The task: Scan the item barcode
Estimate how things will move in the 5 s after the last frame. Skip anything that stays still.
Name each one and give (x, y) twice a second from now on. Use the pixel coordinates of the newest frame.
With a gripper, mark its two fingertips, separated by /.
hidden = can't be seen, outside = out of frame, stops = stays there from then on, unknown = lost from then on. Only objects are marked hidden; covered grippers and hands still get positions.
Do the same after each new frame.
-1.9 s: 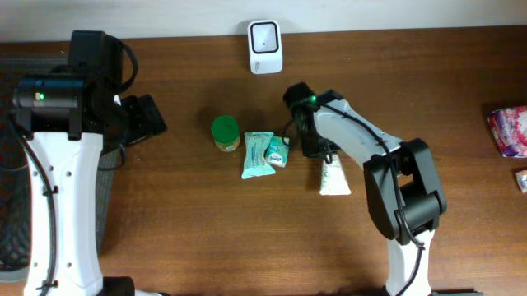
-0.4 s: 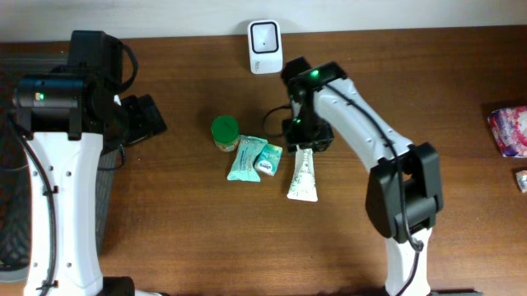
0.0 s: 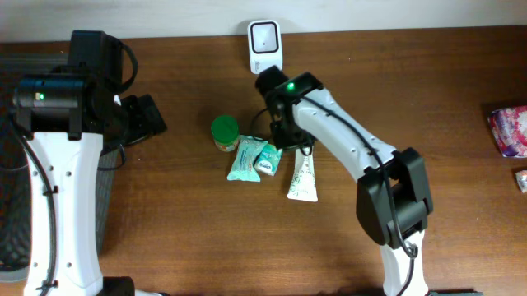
robot's right gripper: (294, 146)/(301, 145) (309, 158)/(309, 158) (304, 154)/(304, 154) (303, 157)/(303, 157) (308, 155)/(308, 155) (309, 156)/(310, 156) (309, 157)/(309, 157) (307, 156)/(307, 156) (311, 158)/(312, 158) (311, 154)/(311, 154) (307, 159)/(307, 159)

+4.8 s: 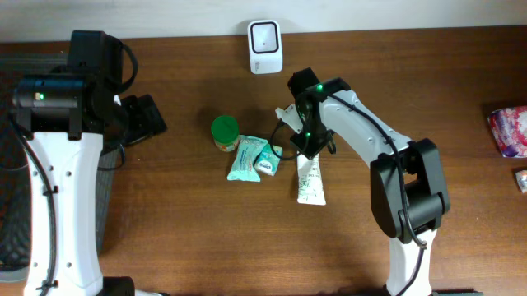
white tube with gold cap: (309, 167) (316, 166) (319, 166) (319, 166) (321, 167) (325, 166) (325, 166) (325, 166) (332, 168) (367, 177) (361, 180)
robot's right gripper: (308, 152)/(308, 152) (310, 149)/(310, 149) (327, 154)/(327, 154) (329, 154)/(329, 154) (326, 154)/(327, 153) (325, 155)/(325, 155) (345, 109)/(354, 108) (332, 146)/(362, 155) (331, 156)/(344, 165) (370, 170)/(370, 170) (341, 169)/(361, 173)

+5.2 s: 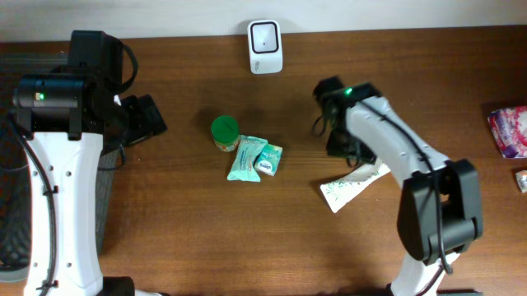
white tube with gold cap: (358, 181) (358, 181) (359, 184) (350, 183) (340, 181) (334, 180) (332, 179) (320, 176) (308, 173) (309, 173) (304, 174)
robot's right gripper: (347, 153)/(371, 159) (349, 153)/(379, 158) (359, 175)/(377, 181) (343, 162)/(343, 162) (320, 169)/(320, 169) (337, 163)/(364, 168) (325, 172)/(349, 176) (315, 165)/(315, 165) (301, 167)/(305, 168) (301, 165)/(323, 167) (300, 169)/(315, 170)

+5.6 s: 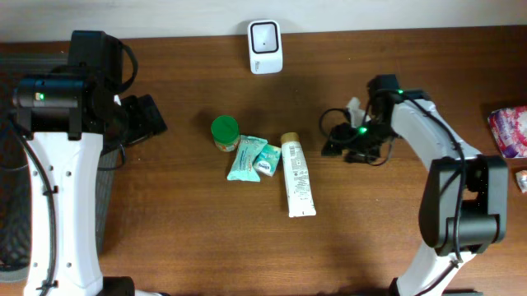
robot's right gripper: (324, 153)/(344, 159) (347, 149)/(380, 160) (329, 154)/(361, 162) (309, 165)/(342, 169) (306, 166)/(339, 170) (305, 167)/(338, 172) (305, 165)/(337, 170) stops

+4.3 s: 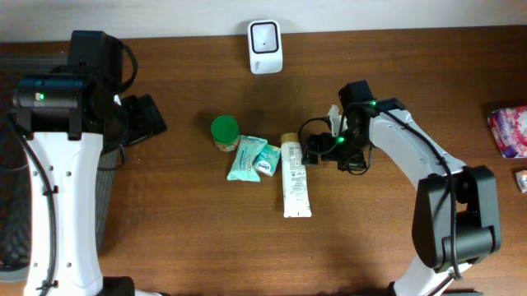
robot's right gripper: (304, 162)/(336, 167) (304, 162)/(336, 167) (293, 167)/(325, 168) (293, 168)/(326, 169) (302, 164)/(336, 166) (300, 158)/(334, 163) (293, 172)/(313, 175) (291, 176)/(307, 177) stops

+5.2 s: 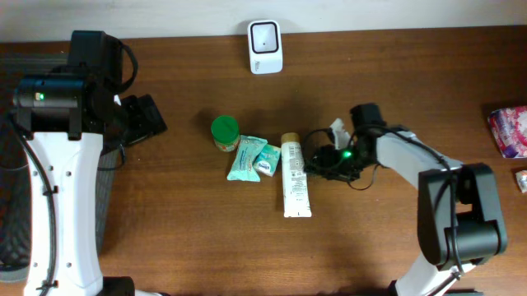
white tube with gold cap: (295, 176) (295, 176) (282, 160) (269, 144) (264, 140) (264, 141) (297, 152) (345, 168) (350, 169) (333, 167) (333, 167)
robot's right gripper: (306, 170)/(323, 175) (298, 174)/(316, 177) (289, 180)/(290, 180) (271, 142)/(271, 142) (269, 147)/(269, 147) (269, 147)/(269, 147) (272, 149)/(272, 149) (354, 162)/(354, 162) (340, 170)/(348, 168) (329, 143)/(369, 143) (329, 168)/(338, 168)

